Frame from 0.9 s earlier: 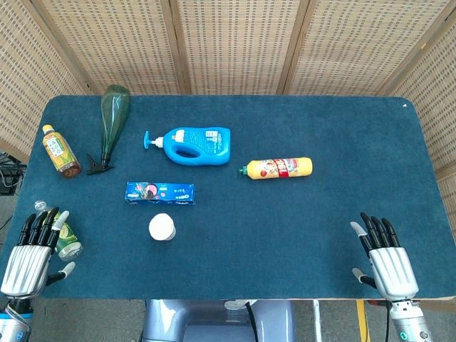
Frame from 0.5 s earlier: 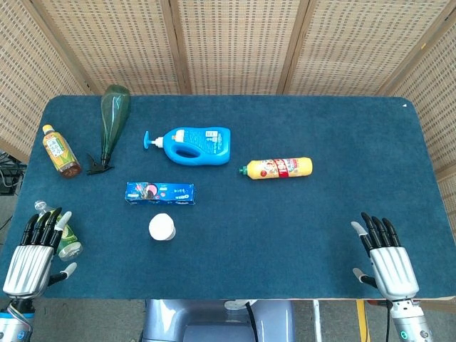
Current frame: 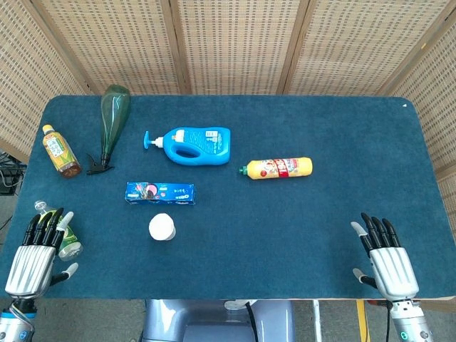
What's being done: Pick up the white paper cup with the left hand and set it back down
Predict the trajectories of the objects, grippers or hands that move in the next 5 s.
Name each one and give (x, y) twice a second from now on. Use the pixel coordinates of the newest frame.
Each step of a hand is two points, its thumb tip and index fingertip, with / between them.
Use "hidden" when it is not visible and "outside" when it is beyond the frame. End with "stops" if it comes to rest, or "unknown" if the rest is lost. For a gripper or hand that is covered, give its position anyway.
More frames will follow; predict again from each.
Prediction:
white paper cup: (162, 227) (162, 227) (162, 227) (162, 227) (164, 227) (168, 230) (173, 234) (169, 235) (165, 235) stops
left robot hand: (77, 264)/(72, 212) (100, 254)/(105, 204) (138, 243)/(150, 203) (156, 242)/(171, 204) (160, 241)/(172, 207) (166, 242)/(174, 211) (171, 245)/(174, 219) (166, 249)/(171, 219) (164, 248)/(173, 213) (168, 249)/(179, 215) (171, 251)/(183, 220)
right robot hand: (354, 270)/(352, 223) (354, 271)/(353, 224) (358, 267)/(359, 219) stops

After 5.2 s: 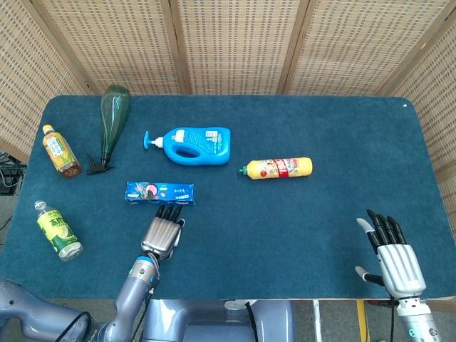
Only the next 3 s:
white paper cup: (165, 235) (165, 234) (177, 232) (172, 235) (167, 240) (160, 238) (160, 238)
left robot hand: (172, 252)/(184, 222) (171, 249)/(180, 221) (185, 244)/(190, 220) (180, 245)/(182, 222) (171, 252)/(175, 228) (160, 251)/(164, 215) (136, 244)/(137, 202)

